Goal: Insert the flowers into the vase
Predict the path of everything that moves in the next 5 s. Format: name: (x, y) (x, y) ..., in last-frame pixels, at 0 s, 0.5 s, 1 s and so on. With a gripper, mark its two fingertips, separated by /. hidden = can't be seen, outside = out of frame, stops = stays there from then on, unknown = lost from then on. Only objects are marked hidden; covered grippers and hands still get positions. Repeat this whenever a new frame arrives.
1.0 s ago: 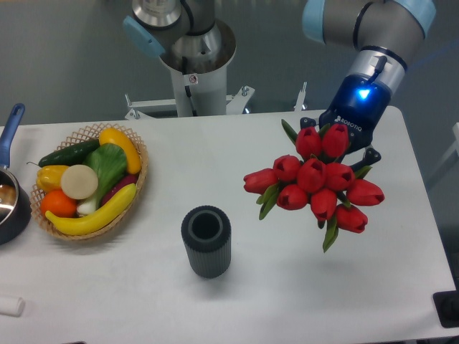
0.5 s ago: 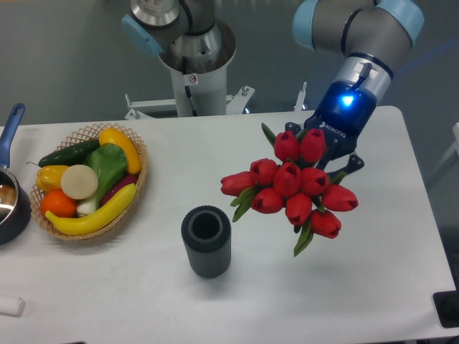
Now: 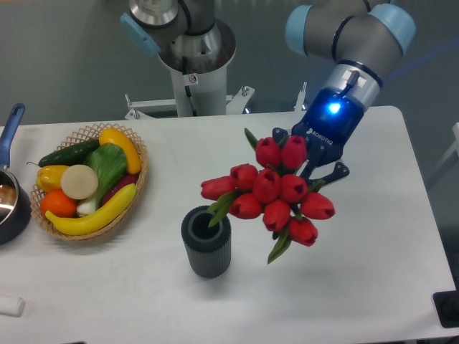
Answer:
red tulip bouquet: (271, 192) (229, 173) (204, 167) (201, 180) (198, 192) (195, 211) (189, 220) (185, 227) (184, 238) (198, 230) (197, 229)
gripper: (284, 204)/(275, 198) (235, 204)/(227, 197) (206, 200)/(199, 192) (203, 205)/(196, 197) (205, 215)/(198, 207) (207, 224)/(201, 217) (202, 230)/(196, 223) (202, 233)/(194, 224) (213, 238)/(194, 217) (233, 238)/(201, 205) (280, 218)/(244, 193)

